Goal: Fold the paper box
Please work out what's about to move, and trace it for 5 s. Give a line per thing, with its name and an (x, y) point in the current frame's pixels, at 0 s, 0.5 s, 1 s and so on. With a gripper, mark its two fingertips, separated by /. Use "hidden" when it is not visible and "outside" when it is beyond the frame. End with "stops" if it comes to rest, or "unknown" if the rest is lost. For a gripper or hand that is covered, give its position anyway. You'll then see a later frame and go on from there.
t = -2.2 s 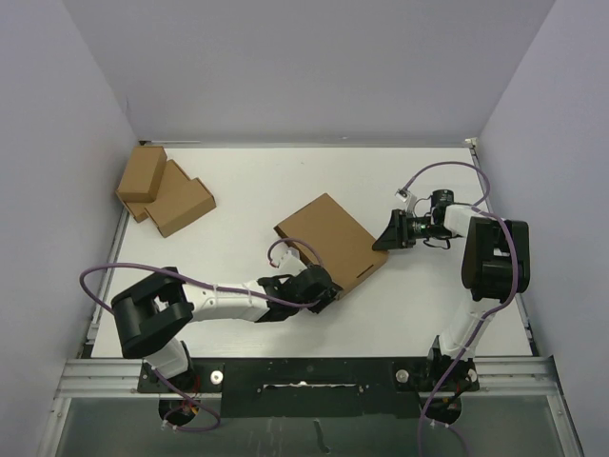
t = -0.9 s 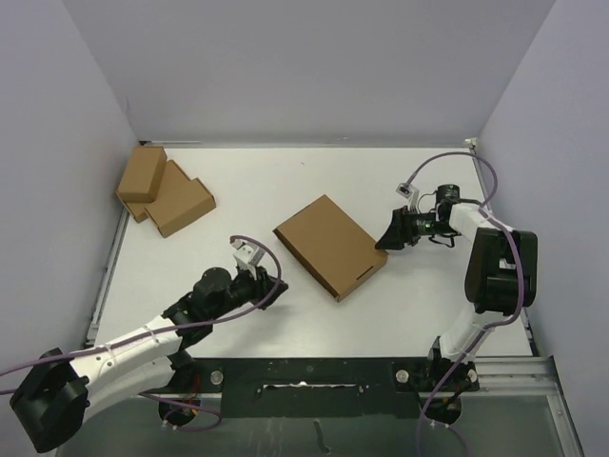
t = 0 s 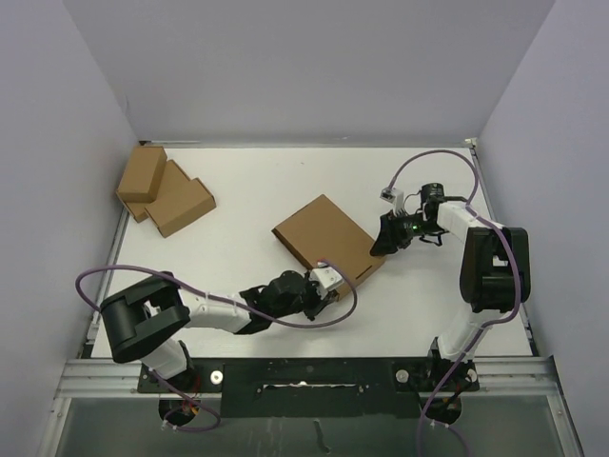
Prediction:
robot's left gripper: (332, 295)/(334, 298) (336, 292)/(338, 294) (305, 283)/(319, 295) (261, 251)/(281, 244) (267, 251)/(284, 235) (274, 238)/(282, 230) (275, 230)/(279, 226) (248, 216)/(268, 212) (266, 199)/(269, 198) (274, 232)/(276, 231) (306, 283)/(309, 284)
robot's right gripper: (371, 253)/(377, 248) (367, 247)/(372, 241) (371, 247)/(382, 236) (358, 219)/(369, 210) (340, 224)/(349, 220) (339, 224)/(345, 222) (339, 225)/(344, 223) (344, 226)/(351, 219) (368, 260)/(368, 258) (370, 270)/(370, 268) (379, 216)/(381, 209)

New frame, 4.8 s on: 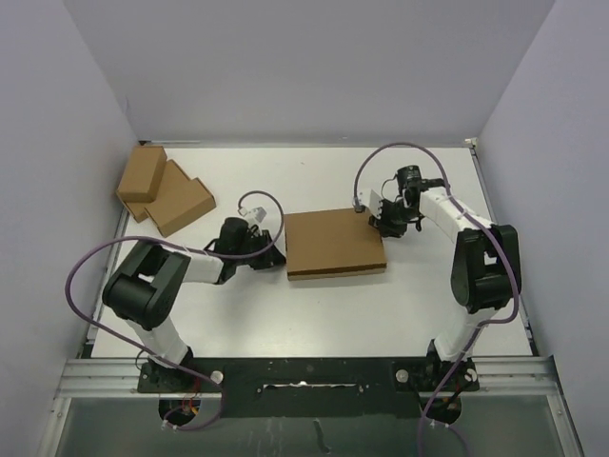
brown cardboard box: (335, 244) (350, 259) (346, 259) (346, 259) (350, 264) (351, 266) (354, 265) (360, 265) (362, 265) stops
robot's left gripper: (285, 261)/(288, 261) (320, 310)/(324, 311) (277, 238)/(302, 246) (304, 221)/(322, 225) (317, 252)/(327, 254) (307, 240)/(321, 239) (316, 238)/(326, 237) (323, 240)/(329, 240) (322, 238)/(328, 238) (324, 235)/(329, 234) (327, 234)/(332, 234)
robot's right gripper: (380, 236)/(381, 231) (387, 214)/(392, 200) (396, 234)/(408, 228) (390, 242)/(404, 249) (375, 235)/(391, 236) (375, 233)/(393, 231) (370, 232)/(385, 230) (372, 229)/(385, 224) (389, 224)/(401, 218) (401, 232)/(402, 231) (390, 229)/(391, 228)

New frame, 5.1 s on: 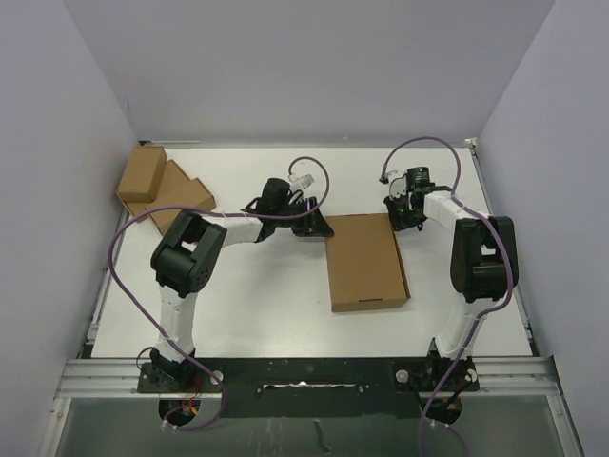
robot's left gripper: (327, 234)/(333, 233) (308, 236)/(320, 236) (310, 286)/(324, 288) (323, 289)/(336, 291) (334, 288)/(342, 289) (331, 292)/(341, 293) (331, 292)/(341, 292) (314, 262)/(333, 262) (334, 234)/(347, 233) (327, 236)/(341, 234) (331, 223)/(344, 222)
robot's right gripper: (392, 229)/(394, 228) (418, 246)/(419, 244) (407, 285)/(407, 283) (404, 297)/(403, 295) (407, 303)/(407, 301) (413, 299)/(413, 297) (404, 315)/(404, 312) (421, 276)/(421, 272) (397, 258)/(397, 253) (410, 242)/(411, 236) (394, 232)/(394, 227)

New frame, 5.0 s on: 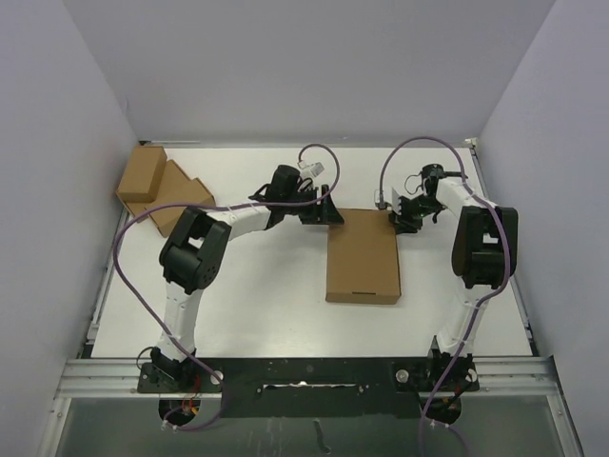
brown cardboard box: (363, 256) (363, 256) (363, 256) (363, 256) (363, 255) (366, 253) (375, 248) (391, 243) (366, 245) (362, 243) (387, 237)
robot's left gripper: (331, 223)/(344, 222) (305, 228)/(324, 229) (273, 224)/(296, 230) (289, 255)/(309, 255) (294, 255)/(314, 251) (305, 254)/(321, 248) (316, 250)/(321, 248) (348, 251)/(353, 251) (342, 252)/(347, 253) (350, 230)/(356, 231) (346, 224)/(355, 227)
robot's right gripper: (394, 232)/(394, 227) (412, 221)/(418, 205) (403, 224)/(424, 214) (383, 245)/(398, 248) (389, 244)/(394, 246) (394, 244)/(396, 247) (401, 245)/(403, 247) (399, 254)/(402, 255) (353, 253)/(357, 252) (395, 235)/(406, 233) (421, 221)/(440, 214)

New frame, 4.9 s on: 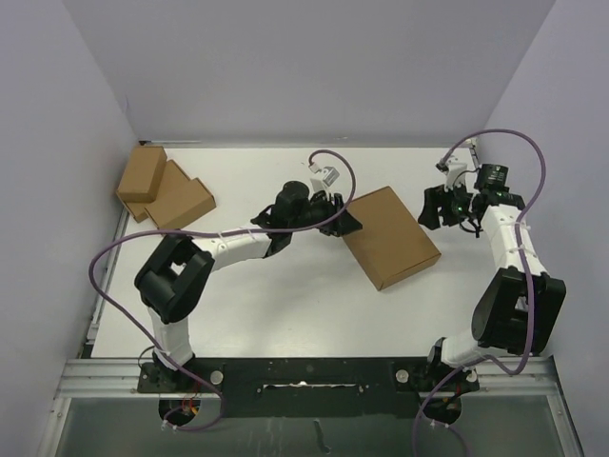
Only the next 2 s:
brown cardboard box: (387, 237) (385, 237) (367, 238) (355, 239) (355, 239)
robot's left gripper: (353, 223)/(361, 225) (304, 245)/(310, 246) (276, 233)/(287, 235) (231, 164)/(257, 172) (226, 158)/(252, 170)
robot's right gripper: (420, 220)/(439, 214) (438, 238)/(440, 237) (411, 247)/(413, 246) (435, 165)/(471, 135) (445, 143)/(487, 128)

